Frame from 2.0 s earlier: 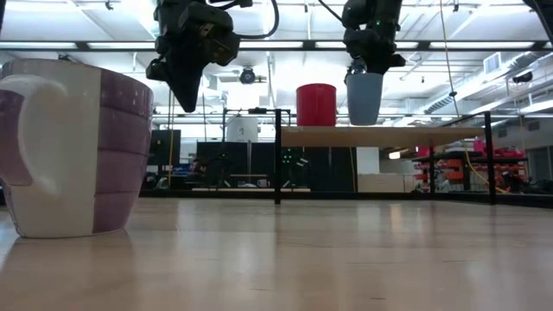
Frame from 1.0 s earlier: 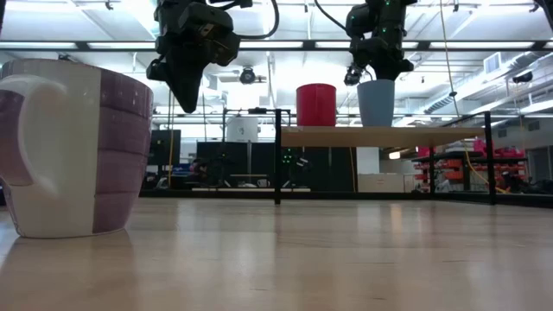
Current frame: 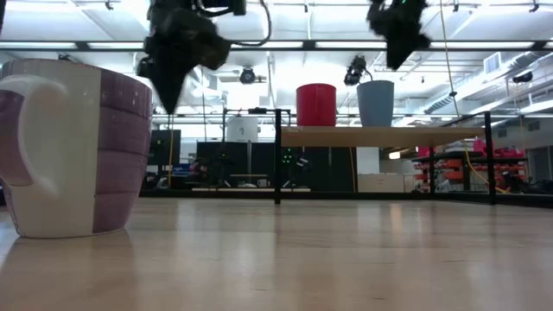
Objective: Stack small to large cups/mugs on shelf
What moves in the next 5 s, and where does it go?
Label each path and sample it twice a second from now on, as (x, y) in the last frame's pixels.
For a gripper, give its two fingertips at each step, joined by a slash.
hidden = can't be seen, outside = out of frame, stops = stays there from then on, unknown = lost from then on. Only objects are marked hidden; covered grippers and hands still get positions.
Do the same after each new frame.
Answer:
purple and white mug: (73, 148) (73, 148) (73, 148) (81, 148) (89, 149) (164, 155) (213, 158) (213, 158) (255, 158) (286, 157) (334, 159)
robot's left gripper: (171, 115)/(173, 114) (88, 95)/(89, 94) outside outside outside (94, 129)/(99, 124) (149, 133)/(153, 129) (125, 160)/(128, 159) (214, 136)/(217, 134) (229, 164)/(233, 161) (284, 137)/(287, 134)
robot's right gripper: (389, 68)/(393, 70) outside outside (436, 3)/(437, 22) (433, 21)/(430, 44) (445, 73)/(441, 90) (436, 79)/(434, 96) (441, 83)/(439, 100) (440, 84)/(439, 101) (449, 86)/(449, 103) (466, 85)/(467, 103)

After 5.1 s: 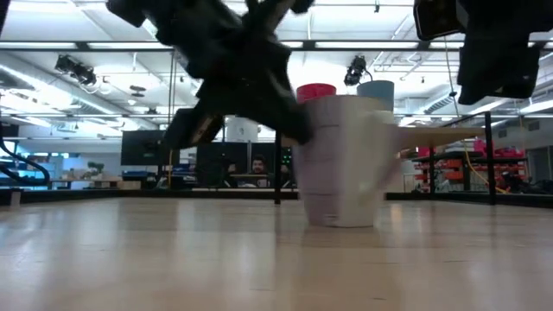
purple and white mug: (345, 160) (363, 160) (368, 162) (370, 162) (370, 162) (370, 162) (370, 162) (367, 162) (391, 159) (430, 71) (410, 30)
robot's left gripper: (305, 138)/(307, 135) (317, 152)/(320, 150) (325, 155)/(328, 152) (326, 149)/(329, 146) (297, 146)/(301, 142) (189, 160)/(191, 158) (185, 161)/(187, 159) (184, 162)/(186, 160) (184, 162)/(188, 159) (186, 160)/(189, 158) (193, 158)/(194, 156)
robot's right gripper: (464, 85)/(465, 103) (458, 70)/(460, 89) (451, 85)/(452, 102) (409, 88)/(414, 100) (400, 86)/(404, 95) (373, 105)/(377, 113) (372, 127)/(375, 131) (381, 137)/(383, 140) (387, 138)/(387, 139) (413, 75)/(413, 75) (414, 30)/(414, 30)

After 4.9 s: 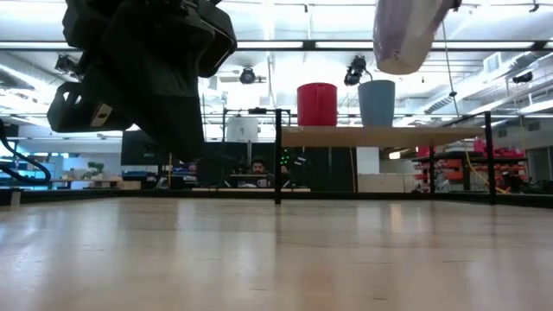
purple and white mug: (410, 24) (410, 53) (417, 70) (428, 87) (429, 98) (425, 105) (423, 106) stops
robot's left gripper: (192, 158)/(194, 157) (194, 157)/(196, 155) (199, 158)/(201, 156) (213, 161)/(216, 158) (225, 160)/(227, 159) (226, 160)/(227, 159) (225, 160)/(226, 158) (224, 161)/(228, 157) (224, 160)/(227, 158) (228, 160)/(229, 159) (230, 161)/(232, 159)
robot's right gripper: (415, 28)/(415, 29) (417, 51)/(417, 51) (427, 60)/(428, 60) (445, 86)/(445, 86) (439, 89)/(440, 90) (433, 91)/(434, 91) (435, 95)/(436, 95) (431, 95)/(436, 95) (427, 84)/(433, 84) (422, 54)/(423, 54) (405, 67)/(405, 67)

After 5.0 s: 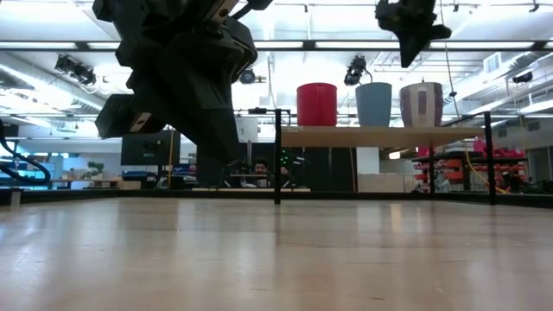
robot's left gripper: (230, 161)/(232, 159) (230, 161)/(233, 159) (230, 161)/(233, 159) (230, 161)/(232, 159) (230, 161)/(232, 159) (229, 162)/(233, 159) (229, 162)/(232, 159) (279, 113)/(281, 112) outside outside outside
robot's right gripper: (405, 67)/(405, 67) (420, 83)/(420, 83) (413, 84)/(413, 84) (413, 87)/(413, 87) (419, 90)/(419, 90) (420, 89)/(420, 89) (417, 77)/(417, 77) outside outside outside outside

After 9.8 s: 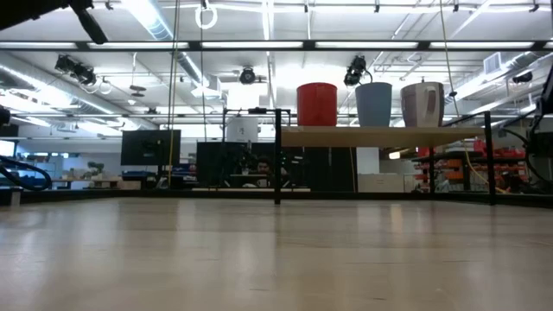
robot's left gripper: outside outside outside outside outside (147, 11)/(146, 8) (146, 10)/(145, 6) (145, 17)/(144, 13) (154, 57)/(153, 54) stops

